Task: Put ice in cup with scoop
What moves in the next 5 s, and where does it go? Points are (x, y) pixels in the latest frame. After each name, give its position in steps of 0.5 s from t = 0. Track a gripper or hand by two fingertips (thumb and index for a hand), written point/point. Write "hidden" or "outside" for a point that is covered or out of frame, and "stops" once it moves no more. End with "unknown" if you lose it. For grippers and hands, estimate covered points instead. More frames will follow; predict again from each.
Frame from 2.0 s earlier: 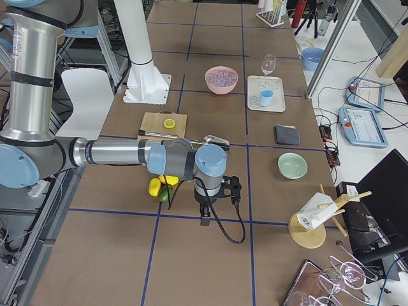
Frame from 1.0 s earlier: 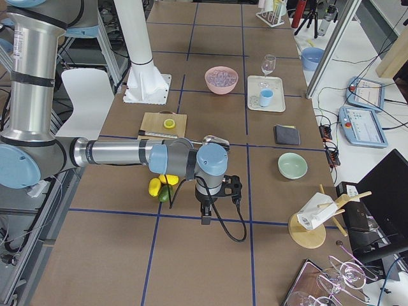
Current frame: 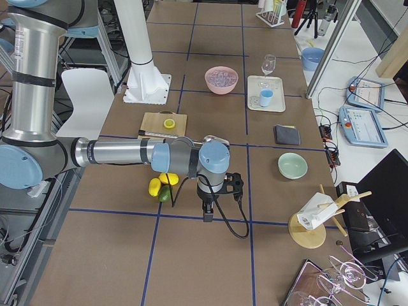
robot's left gripper: outside outside/(240, 4) (253, 5)/(243, 10) (251, 17)/(241, 20) (242, 39)/(230, 40) (231, 58)/(218, 57) (227, 70)/(214, 69) (226, 73)/(213, 72) (225, 75)/(212, 74) (225, 77)/(212, 78) (225, 78)/(212, 78)
robot's right gripper: (206, 195)/(206, 217) (206, 195)/(206, 217) (206, 193)/(207, 216) (206, 192)/(207, 214) (208, 190)/(209, 212) (209, 187)/(211, 209) (218, 179)/(221, 201) (230, 169)/(234, 191) (231, 166)/(235, 187) (230, 157)/(234, 177) (225, 134)/(227, 152)

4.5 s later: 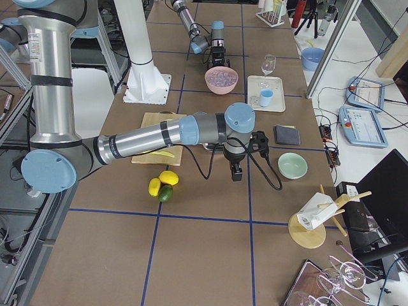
metal scoop: (212, 143) (212, 143) (212, 143) (212, 143) (212, 143) (212, 143) (212, 143) (213, 141) (217, 127) (217, 111) (215, 94)
robot's right gripper: (230, 157)/(234, 177) (225, 134)/(227, 152) (213, 126)/(212, 143) (201, 129)/(199, 144) (193, 131)/(192, 145) (192, 134)/(191, 146) (190, 139)/(189, 146) (190, 140)/(189, 143) (193, 132)/(193, 135) (199, 110)/(200, 113) (199, 88)/(201, 90)

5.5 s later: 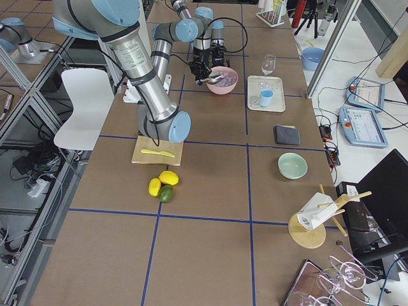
robot's right gripper: (197, 84)/(200, 85) (199, 76)/(202, 77) (203, 72)/(205, 73) (200, 72)/(203, 73) (196, 73)/(199, 75) (198, 77)/(201, 78) (202, 79)/(205, 80) (204, 80)/(207, 81) (206, 82)/(209, 83) (207, 86)/(210, 87) (207, 90)/(209, 91)

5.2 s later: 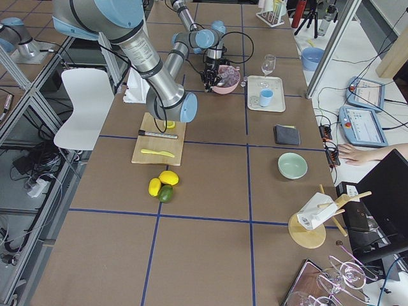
metal scoop: (221, 81) (221, 76) (232, 75) (243, 75) (253, 76) (258, 82) (259, 86) (257, 86) stops
human hand: (345, 163)/(337, 156) (344, 163)/(336, 156) (345, 164)/(337, 159) (346, 167)/(338, 162) (347, 168)/(339, 163) stops
robot's right gripper: (206, 91)/(209, 92) (208, 86)/(211, 87) (212, 81)/(215, 83) (220, 79)/(221, 81) (233, 80)/(234, 82) (240, 86)/(242, 88) (241, 91)/(244, 92) (241, 89)/(244, 90) (242, 87)/(245, 87) stops

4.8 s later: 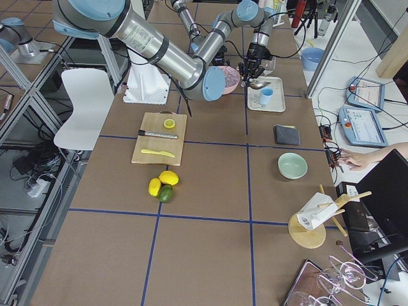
metal scoop: (257, 84) (258, 83) (258, 84) (251, 95) (245, 105) (237, 114) (229, 123) (220, 131) (216, 136) (214, 138) (212, 141)
robot's right gripper: (243, 86)/(246, 87) (243, 86)/(246, 87) (243, 85)/(246, 86) (236, 90)/(239, 92) (222, 105)/(223, 108) (208, 116)/(208, 119) (200, 125)/(200, 128) (194, 130)/(193, 133) (191, 133)/(190, 136) (189, 136)/(189, 139) (188, 138)/(188, 141)

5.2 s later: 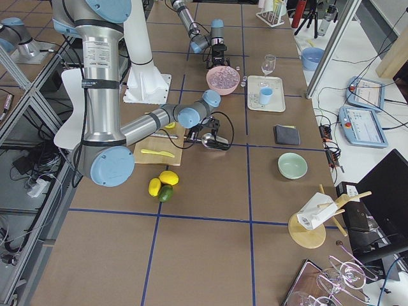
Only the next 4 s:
robot's left gripper: (225, 76)/(212, 77) (225, 76)/(212, 77) (226, 76)/(213, 76) (227, 74)/(214, 75) (231, 71)/(219, 72) (247, 56)/(235, 58) (261, 32)/(250, 36) (262, 5)/(255, 11) outside
robot's right gripper: (188, 137)/(187, 141) (192, 130)/(190, 142) (211, 131)/(210, 146) (226, 155)/(230, 172) (225, 193)/(231, 214) (217, 201)/(221, 225) (218, 194)/(220, 217) stops

